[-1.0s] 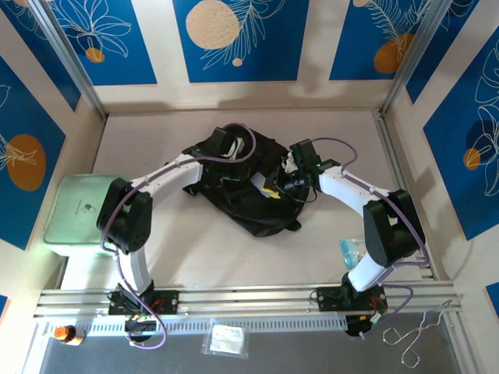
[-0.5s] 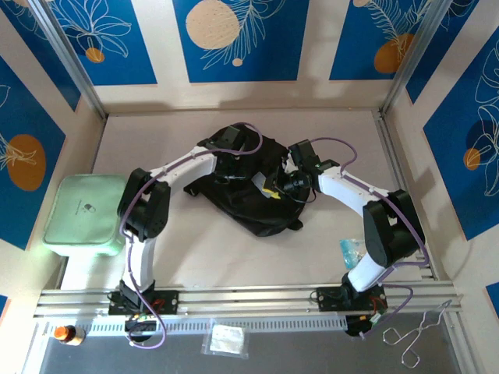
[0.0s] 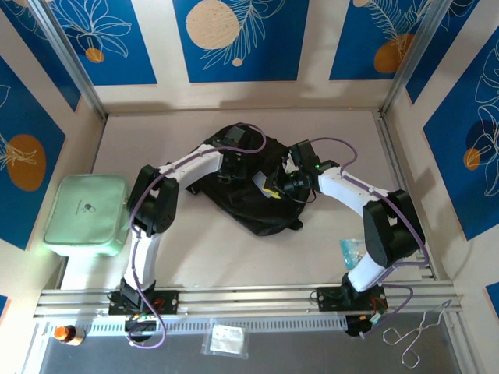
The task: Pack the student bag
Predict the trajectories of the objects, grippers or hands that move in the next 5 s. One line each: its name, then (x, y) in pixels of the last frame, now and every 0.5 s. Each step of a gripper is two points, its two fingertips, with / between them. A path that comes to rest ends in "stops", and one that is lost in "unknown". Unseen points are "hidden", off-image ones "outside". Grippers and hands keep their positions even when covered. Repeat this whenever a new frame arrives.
robot's left gripper: (234, 175)/(234, 175) (236, 167)/(236, 167) (237, 169)/(237, 169) (237, 170)/(237, 170) (237, 170)/(237, 170) (233, 170)/(240, 169) (184, 167)/(206, 161) (170, 173)/(194, 165) (170, 173)/(195, 164) (193, 181)/(207, 171) (220, 190)/(226, 184)
robot's right gripper: (267, 190)/(270, 192) (265, 187)/(268, 190) (252, 175)/(258, 180) (264, 178)/(270, 183) (254, 175)/(254, 175) (262, 170)/(267, 173) (239, 179)/(248, 175) (232, 188)/(238, 182) (234, 184)/(235, 184) (238, 173)/(238, 173) (238, 175)/(238, 175)

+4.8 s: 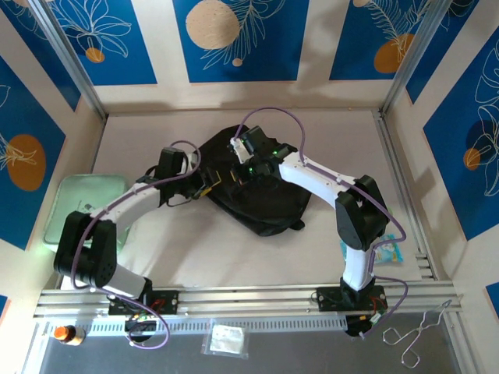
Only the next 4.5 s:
black backpack: (253, 179) (254, 179) (258, 178) (266, 176) (271, 174) stops
robot's left gripper: (211, 188)/(219, 181) (225, 189)/(226, 188) (226, 189)/(226, 189) (228, 179)/(228, 179) (228, 157)/(236, 153) (165, 160)/(192, 153) (131, 188)/(161, 182) (146, 183)/(174, 184) (150, 180)/(177, 183) (150, 176)/(177, 178)
robot's right gripper: (237, 174)/(237, 174) (239, 176)/(239, 176) (268, 152)/(268, 152) (285, 152)/(285, 152) (293, 156)/(306, 160) (322, 149)/(350, 156) (334, 176)/(362, 184) (323, 173)/(351, 176) (320, 175)/(346, 177) (323, 172)/(349, 174)

